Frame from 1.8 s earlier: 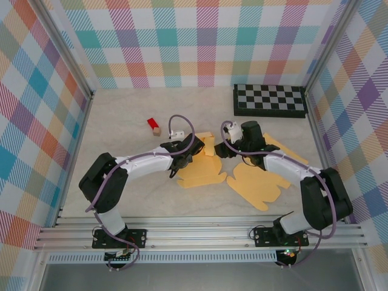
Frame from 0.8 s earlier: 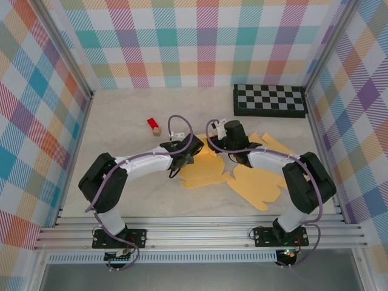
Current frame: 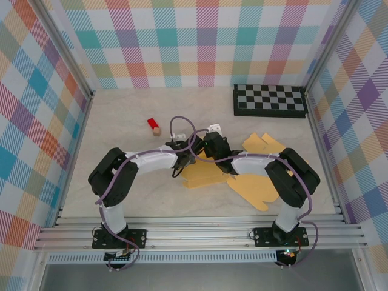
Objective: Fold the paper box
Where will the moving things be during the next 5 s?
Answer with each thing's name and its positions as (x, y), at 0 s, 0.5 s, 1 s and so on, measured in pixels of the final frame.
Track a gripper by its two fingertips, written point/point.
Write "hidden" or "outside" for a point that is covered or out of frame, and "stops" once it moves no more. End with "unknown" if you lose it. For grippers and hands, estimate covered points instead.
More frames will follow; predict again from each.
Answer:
robot's left gripper: (181, 156)/(182, 156) (181, 156)/(182, 156) (182, 155)/(183, 155) (183, 154)/(184, 154) (179, 156)/(180, 155) (176, 153)/(177, 153) (174, 149)/(175, 149) (176, 150)/(177, 150) (177, 150)/(179, 150) (177, 149)/(185, 148) (165, 146)/(173, 143)
robot's right gripper: (213, 140)/(214, 140) (215, 153)/(219, 152) (216, 149)/(216, 149) (217, 148)/(218, 148) (213, 152)/(218, 152) (219, 140)/(226, 140) (209, 135)/(215, 137) (208, 138)/(212, 139) (209, 139)/(212, 139) stops

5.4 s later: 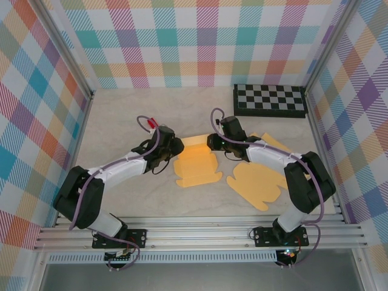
yellow paper box: (196, 159) (195, 155) (196, 153) (196, 151) (195, 148) (195, 144) (195, 138) (198, 136) (200, 143) (200, 153) (199, 162)
robot's left gripper: (174, 147)/(180, 144) (178, 141)/(179, 140) (179, 138)/(180, 138) (163, 148)/(171, 144) (166, 179)/(179, 171) (180, 171)/(191, 165) (186, 163)/(186, 163) (179, 146)/(179, 146) (171, 161)/(171, 161) stops
robot's right gripper: (209, 141)/(212, 141) (209, 140)/(212, 140) (212, 138)/(212, 138) (216, 138)/(216, 138) (219, 139)/(219, 139) (221, 142)/(221, 142) (222, 145)/(222, 145) (221, 121)/(228, 120) (207, 124)/(210, 112) (203, 143)/(202, 132) (198, 152)/(195, 141)

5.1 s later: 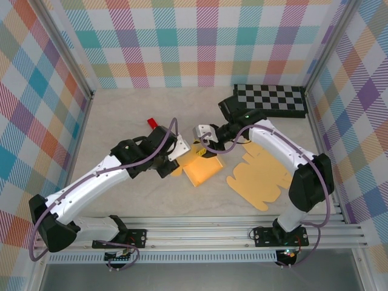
yellow paper box: (199, 164) (199, 158) (198, 153) (198, 155) (198, 158) (197, 162) (197, 163) (195, 162) (194, 161) (193, 161) (193, 167)
robot's left gripper: (173, 160)/(173, 161) (175, 156)/(175, 157) (171, 154)/(171, 155) (171, 154)/(171, 155) (173, 156)/(173, 156) (173, 156)/(174, 156) (131, 144)/(153, 147) (149, 140)/(169, 133) (167, 147)/(180, 141) (176, 144)/(183, 140) (178, 154)/(182, 152)
robot's right gripper: (197, 154)/(194, 144) (197, 157)/(195, 149) (212, 145)/(210, 134) (207, 143)/(205, 131) (200, 150)/(197, 140) (197, 148)/(197, 148) (205, 150)/(205, 150) (205, 153)/(205, 153) (203, 150)/(203, 150) (203, 153)/(203, 153) (204, 162)/(204, 162)

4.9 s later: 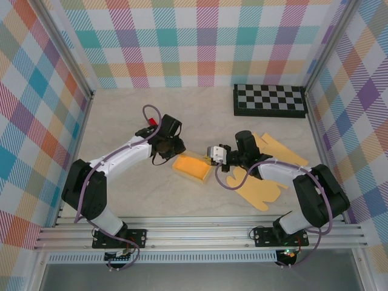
yellow paper box: (193, 166) (193, 168) (190, 171) (186, 174) (186, 173) (187, 170) stops
robot's left gripper: (178, 152)/(183, 150) (178, 158)/(182, 157) (171, 168)/(177, 167) (162, 174)/(173, 172) (159, 175)/(172, 173) (158, 179)/(179, 173) (167, 178)/(182, 164) (169, 180)/(184, 166) stops
robot's right gripper: (204, 159)/(204, 159) (208, 171)/(208, 167) (210, 163)/(212, 157) (204, 170)/(212, 170) (200, 168)/(208, 168) (200, 163)/(207, 163) (202, 164)/(209, 164) stops

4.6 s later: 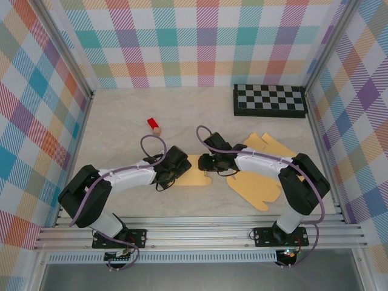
robot's right gripper: (201, 165)/(210, 166) (202, 164)/(211, 165) (206, 177)/(213, 178) (200, 179)/(207, 181) (199, 179)/(205, 181) (200, 179)/(205, 179) (200, 178)/(205, 178) (201, 177)/(206, 177) (202, 176)/(207, 176) (202, 174)/(208, 173) (206, 179)/(210, 178)

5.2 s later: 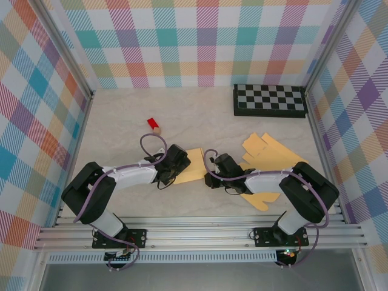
yellow paper box: (187, 165) (188, 165) (189, 164) (191, 163) (191, 163) (189, 160) stops
robot's right gripper: (207, 178)/(210, 178) (207, 178)/(209, 178) (207, 178)/(209, 178) (210, 177)/(213, 177) (209, 167)/(211, 167) (205, 163)/(207, 163) (193, 173)/(195, 174) (182, 181)/(186, 180) (201, 162)/(204, 162) stops

